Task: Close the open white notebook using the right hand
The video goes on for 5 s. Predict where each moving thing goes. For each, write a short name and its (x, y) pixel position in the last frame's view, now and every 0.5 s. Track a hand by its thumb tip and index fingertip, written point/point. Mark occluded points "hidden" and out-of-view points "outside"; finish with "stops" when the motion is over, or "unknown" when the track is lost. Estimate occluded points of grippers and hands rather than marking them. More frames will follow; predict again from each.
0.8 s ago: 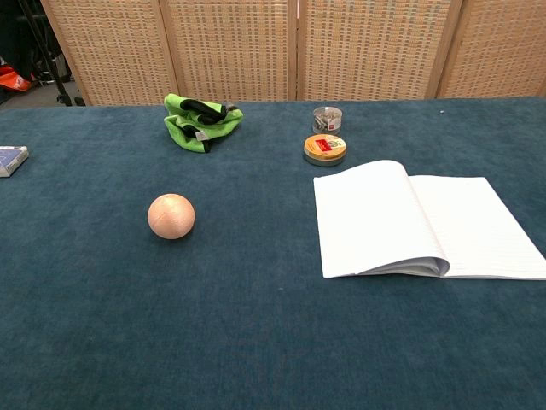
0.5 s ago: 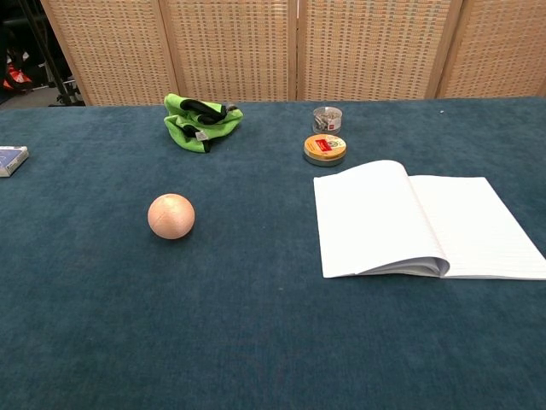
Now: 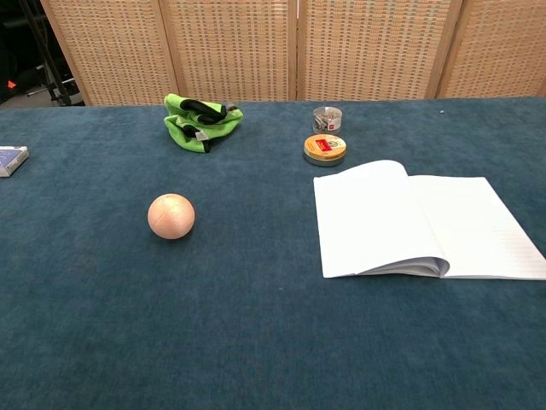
white notebook with yellow stripe: (422, 224) (422, 224) (422, 224) (422, 224) (422, 224) (422, 224) (422, 223) (423, 221) (424, 219) (425, 215) (431, 202)
right robot hand: outside outside (432, 272)/(356, 180) (409, 275)/(340, 196) (404, 279)/(339, 197) (401, 281)/(337, 201) (400, 280)/(336, 201) (398, 278)/(338, 198) (398, 276)/(341, 194) (398, 266)/(346, 191) (396, 214)/(350, 184)

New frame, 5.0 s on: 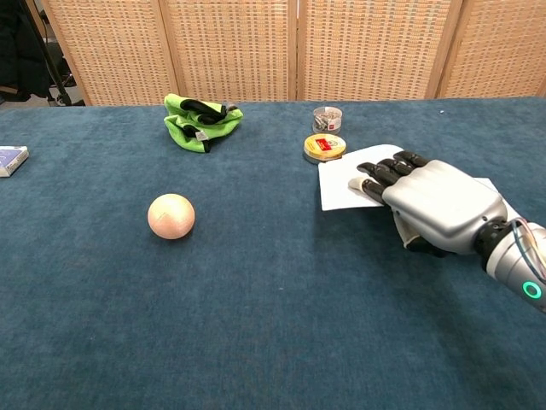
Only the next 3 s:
white notebook with yellow stripe: (431, 202) (439, 195) (453, 191) (474, 184) (486, 191) (491, 198) (491, 199)
right robot hand: (396, 214)/(350, 184) (417, 208)/(371, 175) (449, 204)/(407, 169) (486, 201)/(486, 174) outside outside outside

